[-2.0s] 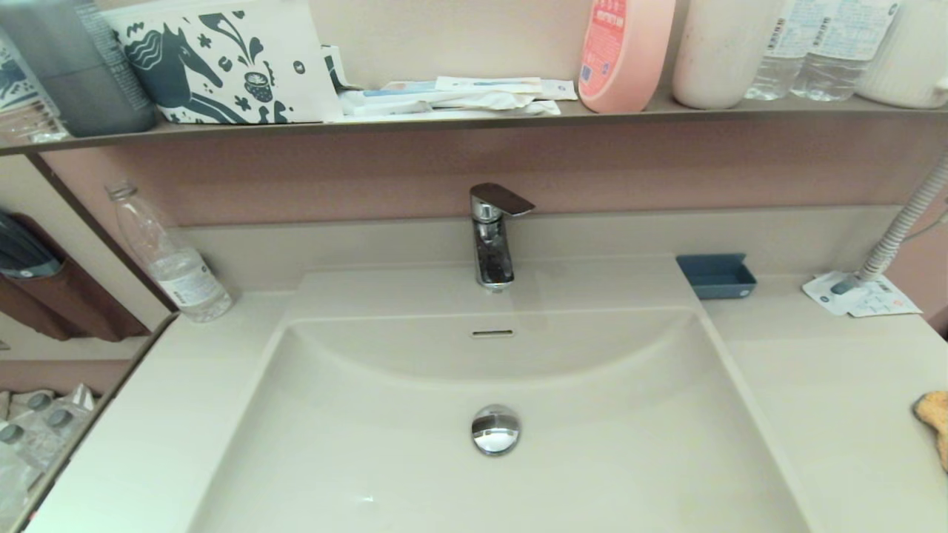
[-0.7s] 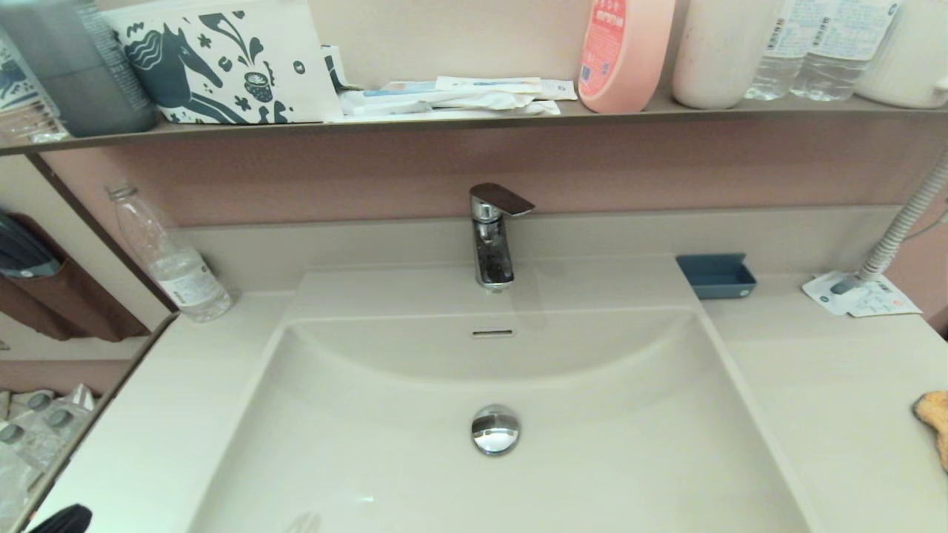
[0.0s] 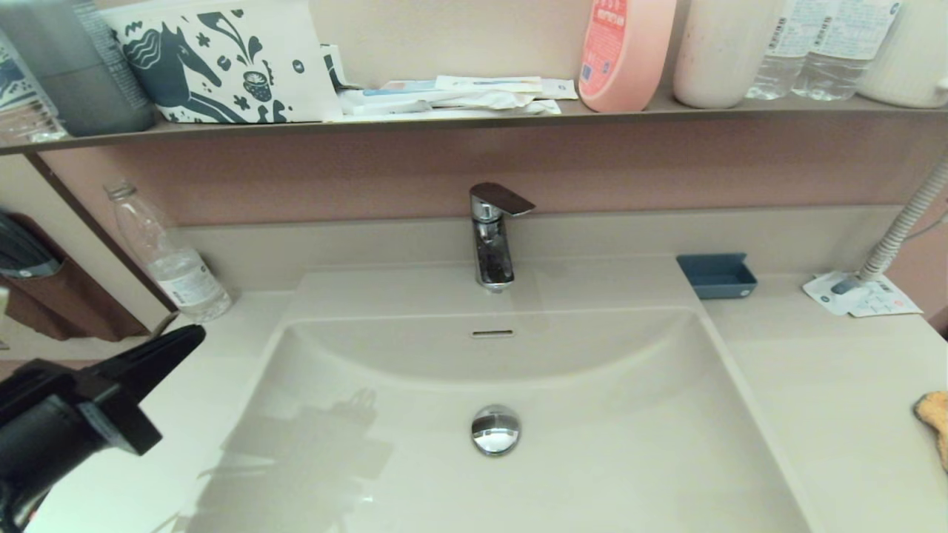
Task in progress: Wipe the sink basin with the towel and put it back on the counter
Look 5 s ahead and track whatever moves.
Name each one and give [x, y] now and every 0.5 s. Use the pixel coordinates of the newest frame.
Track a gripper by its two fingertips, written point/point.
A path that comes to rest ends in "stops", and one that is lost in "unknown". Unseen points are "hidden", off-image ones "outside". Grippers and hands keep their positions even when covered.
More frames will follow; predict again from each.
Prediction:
robot's left gripper: [202, 333]/[203, 333] [319, 283]/[320, 283] [420, 262]/[421, 262] [477, 254]/[478, 254] [524, 243]/[526, 243] [547, 234]/[548, 234] [552, 237]/[553, 237] [540, 279]/[541, 279] [529, 291]/[531, 291] [510, 269]/[512, 269] [496, 259]/[498, 259]

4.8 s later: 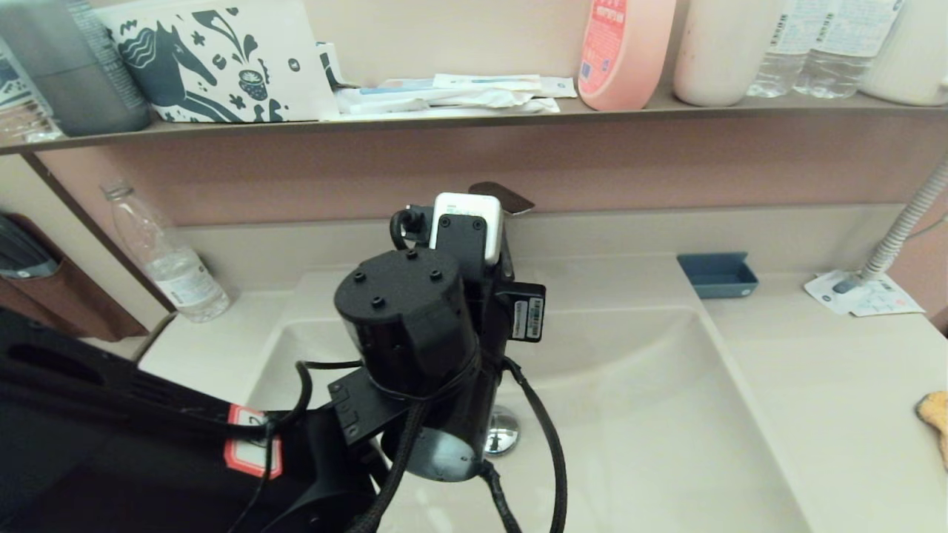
chrome faucet handle: [501, 200] hidden [501, 200] [501, 200] [501, 200] [501, 200] [500, 197] hidden hidden [496, 181] hidden
robot's left gripper: [497, 257]/[499, 258] [505, 249]/[507, 249] [534, 229]/[536, 229] [561, 229]/[562, 229] [567, 218]/[569, 218] [552, 225]/[554, 225] [529, 215]/[531, 215] [510, 187]/[512, 187] [506, 188]/[507, 188] [491, 195]/[492, 195] [475, 150]/[477, 150]

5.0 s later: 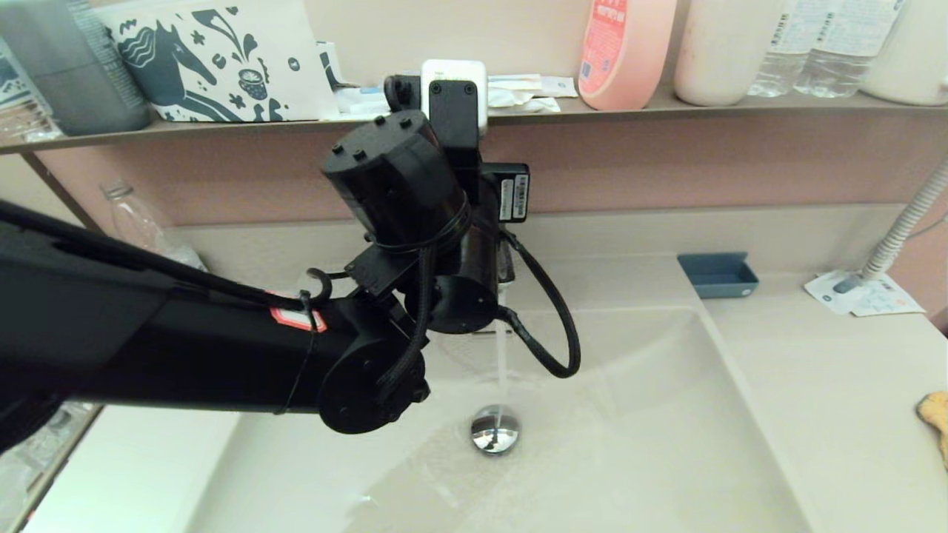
robot's left gripper: [475, 150]/[477, 150] [491, 148]/[493, 148] [512, 164]/[514, 164] [522, 174]/[524, 174] [516, 174]/[518, 174] [515, 182]/[516, 182] [533, 211]/[535, 211] [527, 214]/[529, 214] [461, 247]/[463, 248] [221, 257]/[223, 257] outside

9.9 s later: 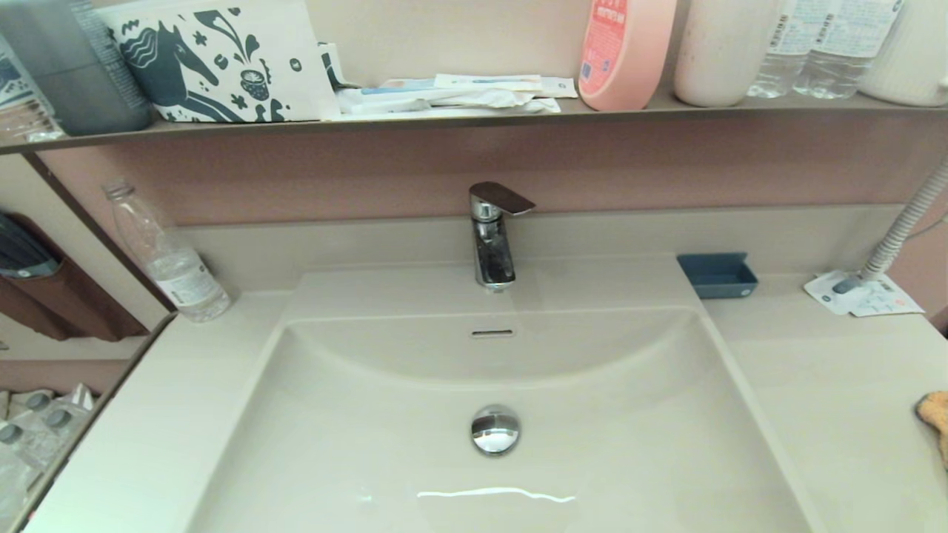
orange and gray towel: [936, 423] [936, 423] [936, 423] [936, 423] [936, 423] [937, 423] [938, 423] [922, 419] [892, 418] [804, 456] [710, 483]
robot's right gripper: outside outside outside outside [947, 424]/outside outside outside outside outside [823, 417]/[825, 418] [726, 463]/[728, 464]

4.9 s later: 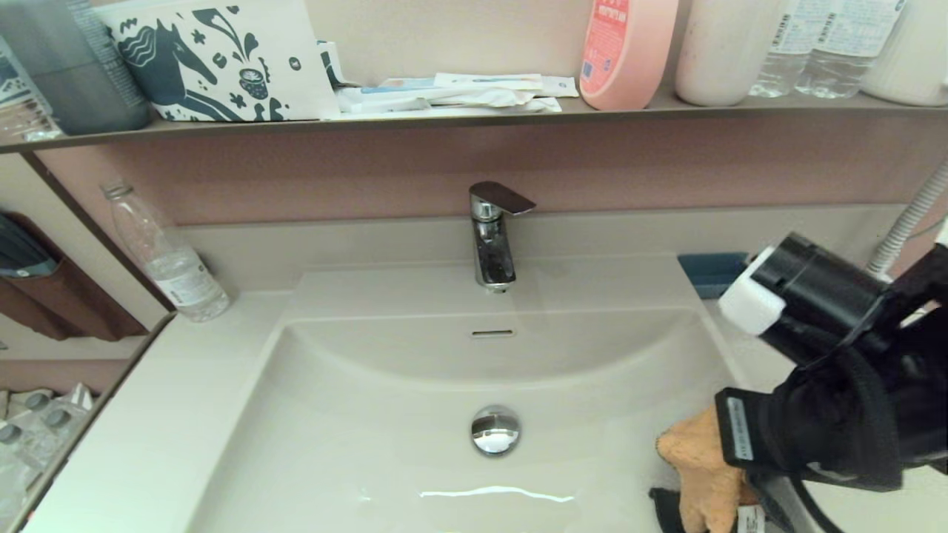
orange and gray towel: [717, 480] [662, 503] [607, 527] hidden hidden [450, 519] [419, 486] [419, 458] [427, 431] [449, 413] [477, 403]
robot's right gripper: [731, 454]/[734, 454] [667, 497]/[670, 498] [613, 505]/[615, 506] [565, 528]/[567, 528] [500, 516]/[502, 516] [444, 492]/[445, 492] [420, 461]/[422, 461] [425, 430]/[427, 430] [449, 422]/[450, 422] [480, 420]/[482, 420] [533, 416]/[534, 416]

